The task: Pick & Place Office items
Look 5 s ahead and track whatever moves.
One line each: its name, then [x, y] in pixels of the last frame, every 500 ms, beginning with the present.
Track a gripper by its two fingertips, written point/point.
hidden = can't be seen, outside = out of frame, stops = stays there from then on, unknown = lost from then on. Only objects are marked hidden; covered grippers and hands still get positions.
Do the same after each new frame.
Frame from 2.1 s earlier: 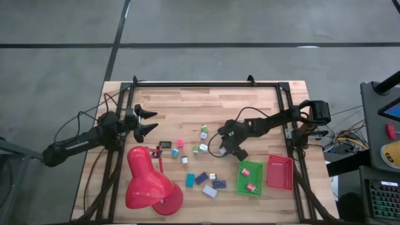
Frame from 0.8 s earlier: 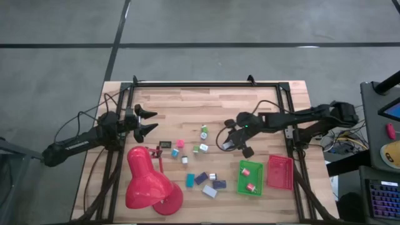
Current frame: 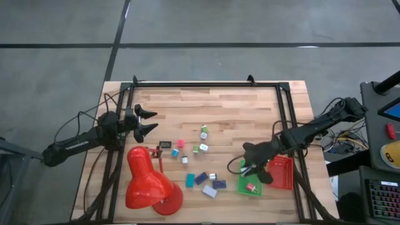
white charger: [246, 170] [250, 173] [252, 174] [252, 174] [253, 176] stops
robot's right gripper: [245, 176]/[243, 172] [250, 179]/[248, 175] [251, 178]/[250, 174] [251, 178]/[250, 174] [251, 178]/[249, 173] [251, 178]/[249, 172] [245, 174]/[243, 167] [227, 152]/[228, 145] [213, 151]/[214, 144] [207, 151]/[208, 145] [206, 151]/[207, 145]

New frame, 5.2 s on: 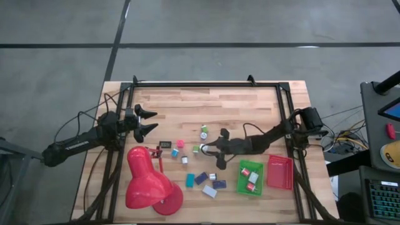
white charger: [203, 148] [203, 148] [203, 148] [202, 148] [201, 148] [203, 147] [211, 145] [231, 154] [247, 167] [250, 175] [248, 177]
robot's right gripper: [206, 151]/[207, 145] [204, 151]/[205, 145] [204, 151]/[205, 145] [203, 150]/[204, 145] [200, 151]/[201, 147] [203, 150]/[203, 146] [212, 148]/[212, 144] [232, 157]/[232, 152] [253, 174]/[252, 170] [252, 178]/[251, 173] [252, 180]/[250, 175]

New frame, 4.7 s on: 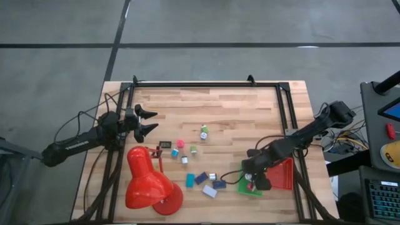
robot's right gripper: [252, 180]/[250, 175] [251, 180]/[250, 174] [251, 180]/[250, 174] [242, 163]/[240, 156] [222, 147]/[223, 140] [207, 135]/[209, 129] [204, 136]/[206, 131] [203, 138]/[205, 133] stops

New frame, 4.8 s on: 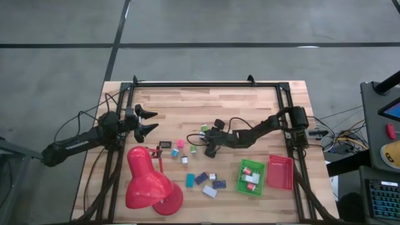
small white charger: [202, 135] [206, 135] [209, 135] [217, 140] [241, 159] [249, 171] [251, 170] hidden hidden hidden hidden
robot's right gripper: [201, 138]/[203, 133] [201, 137]/[203, 133] [203, 138]/[204, 133] [218, 143]/[218, 138] [244, 163]/[243, 158] [253, 175]/[251, 170] [256, 172]/[254, 167] [255, 173]/[254, 167] [255, 173]/[253, 166] [255, 174]/[253, 166] [241, 158]/[240, 150]

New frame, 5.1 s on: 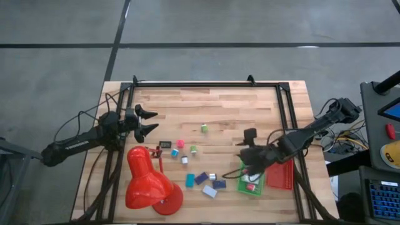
robot's right gripper: [235, 154]/[235, 145] [217, 156]/[217, 147] [209, 173]/[208, 165] [209, 182]/[208, 173] [210, 181]/[210, 173] [211, 181]/[211, 173] [212, 180]/[212, 172] [213, 180]/[212, 173] [213, 179]/[212, 174] stops

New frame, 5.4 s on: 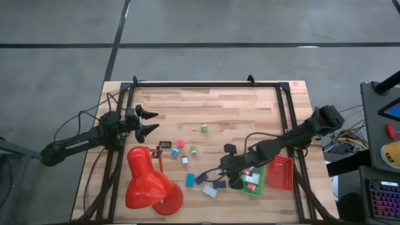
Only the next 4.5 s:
black and white charger: [219, 171] [237, 170] [247, 172] [251, 173] [252, 173] [253, 173] [253, 174] hidden [254, 174] [254, 174]
robot's right gripper: [220, 173]/[219, 168] [238, 173]/[237, 167] [249, 174]/[247, 169] [254, 174]/[253, 169] [254, 175]/[252, 170] [253, 178]/[252, 169] [253, 178]/[252, 169] [247, 176]/[245, 167] [225, 154]/[227, 144] [205, 134]/[209, 126]

